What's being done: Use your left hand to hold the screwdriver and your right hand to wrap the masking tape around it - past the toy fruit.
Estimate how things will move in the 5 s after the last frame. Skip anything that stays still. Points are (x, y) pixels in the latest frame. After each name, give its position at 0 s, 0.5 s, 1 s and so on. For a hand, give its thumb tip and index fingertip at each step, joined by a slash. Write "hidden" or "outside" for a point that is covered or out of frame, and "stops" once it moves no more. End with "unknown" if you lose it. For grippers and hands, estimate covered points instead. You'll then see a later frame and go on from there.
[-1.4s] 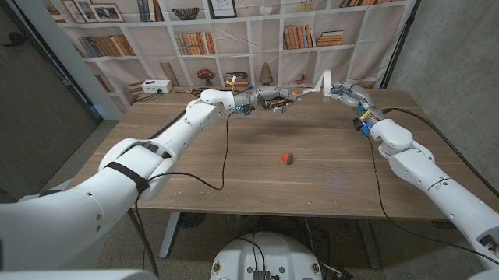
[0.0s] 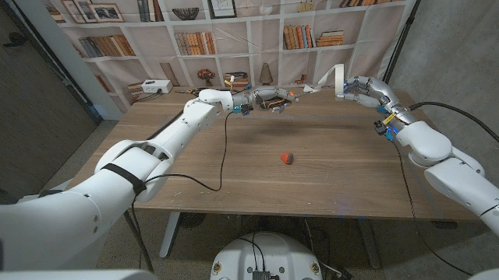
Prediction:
black and orange screwdriver: (280, 100) (279, 100) (275, 105) (271, 112) (264, 118) (258, 122) (256, 126) (256, 127) (265, 149) stops
roll of masking tape: (339, 82) (342, 87) (337, 99) (328, 111) (320, 123) (315, 131) (313, 133) (313, 135) (313, 138) stops
left robot hand: (295, 98)/(289, 103) (295, 99)/(288, 103) (290, 104)/(283, 108) (282, 112)/(275, 116) (272, 120)/(265, 123) (265, 124)/(260, 127) (262, 128)/(256, 129) (260, 131)/(256, 129) (260, 131)/(260, 116) (269, 125)/(267, 107) (277, 116)/(273, 97)
right robot hand: (339, 95)/(344, 85) (343, 101)/(347, 90) (338, 111)/(342, 100) (331, 124)/(333, 111) (324, 133)/(323, 121) (318, 140)/(315, 128) (317, 142)/(312, 129) (311, 140)/(310, 131) (308, 145)/(307, 133) (308, 136)/(307, 129) (304, 124)/(304, 117)

